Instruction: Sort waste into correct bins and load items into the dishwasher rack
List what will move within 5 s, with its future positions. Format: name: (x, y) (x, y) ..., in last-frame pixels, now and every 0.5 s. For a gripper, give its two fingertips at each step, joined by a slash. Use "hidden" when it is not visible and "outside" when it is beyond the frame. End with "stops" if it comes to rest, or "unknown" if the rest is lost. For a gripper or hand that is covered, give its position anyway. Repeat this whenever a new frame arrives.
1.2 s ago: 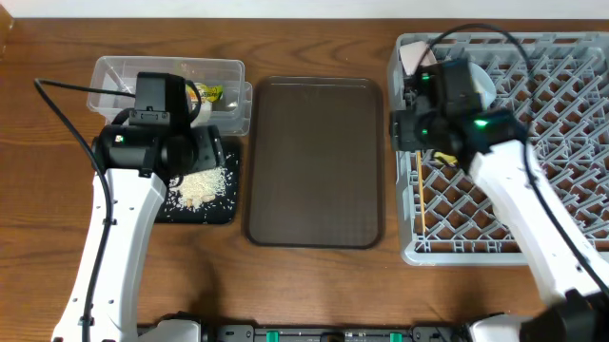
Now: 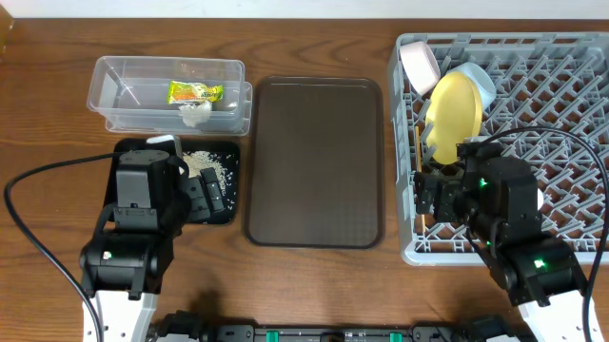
robot's left gripper: (165, 186)/(213, 176) (165, 186)/(214, 176) (165, 186)/(214, 176) (165, 186)/(214, 176) (165, 186)/(214, 176) (165, 186)/(214, 176) (165, 186)/(214, 176) (165, 186)/(214, 176) (160, 193)/(207, 183) (166, 198)/(210, 191) (165, 198)/(211, 192)
robot's right gripper: (417, 175)/(468, 174) (417, 178)/(468, 173) (449, 179)/(504, 178) (456, 184)/(511, 183) (452, 191)/(506, 189) (448, 194)/(502, 191) stops

